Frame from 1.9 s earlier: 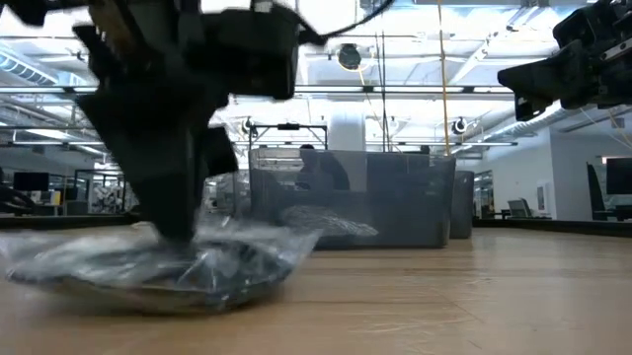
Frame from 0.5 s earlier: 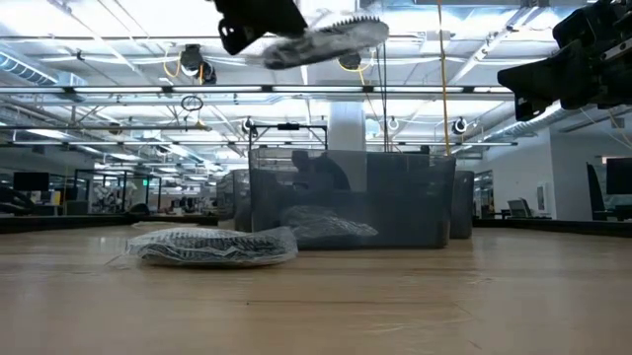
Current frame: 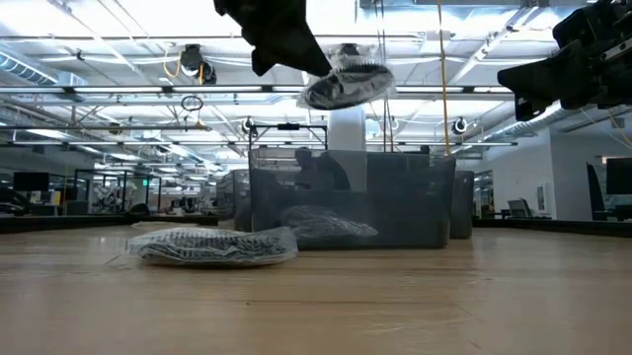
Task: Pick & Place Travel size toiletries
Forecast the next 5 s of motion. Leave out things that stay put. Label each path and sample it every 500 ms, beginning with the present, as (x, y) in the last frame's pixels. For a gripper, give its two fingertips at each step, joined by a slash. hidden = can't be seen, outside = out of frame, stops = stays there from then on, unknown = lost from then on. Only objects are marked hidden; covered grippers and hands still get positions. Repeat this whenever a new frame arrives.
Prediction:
plastic-wrapped black hairbrush: (347, 86) (357, 96) (367, 166) (372, 190) (372, 220) stops
plastic-wrapped black hairbrush: (212, 247) (212, 247) (212, 247) (212, 247) (212, 247) (212, 247) (212, 247) (212, 247) (216, 247) (205, 247) (198, 224)
robot's left gripper: (326, 70)/(326, 70) (334, 81)/(334, 81) (350, 144)/(350, 144) (350, 158)/(350, 158) (348, 159)/(352, 156) (341, 118)/(348, 109) (265, 67)/(265, 46) (222, 145)/(216, 130) (196, 244)/(186, 245) (188, 252)/(174, 251) (155, 249)/(155, 249)

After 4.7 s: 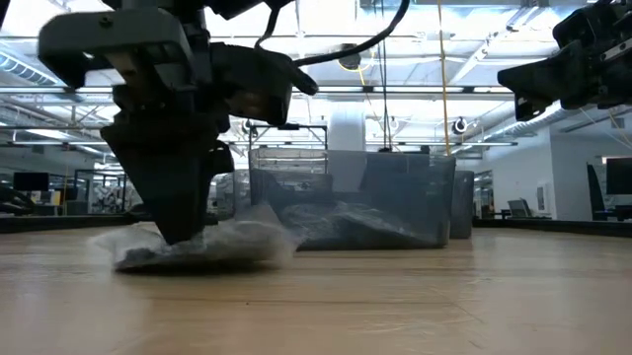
plastic-wrapped black hairbrush: (196, 247) (199, 209) (214, 163) (269, 79) (319, 15) (343, 29) (346, 73) (350, 118) (353, 160) (353, 194) (354, 200)
robot's left gripper: (171, 254)/(164, 253) (156, 248)/(156, 248) (207, 130)/(207, 130) (261, 23)/(261, 23) (307, 10)/(307, 10) (325, 33)/(325, 33) (340, 94)/(340, 94) (337, 127)/(337, 127) (332, 156)/(332, 156) (329, 194)/(329, 194) (329, 194)/(329, 194)

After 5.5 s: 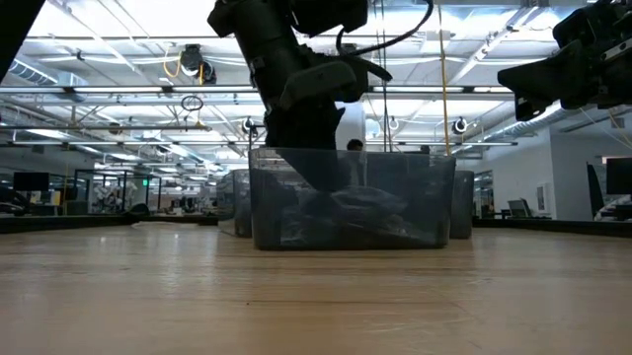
robot's left gripper: (327, 190)/(333, 188) (325, 96)/(335, 77) outside outside (203, 49)/(191, 25) (186, 73)/(174, 53) (158, 74)/(144, 54) (164, 104)/(150, 89) (165, 96)/(152, 87) stops

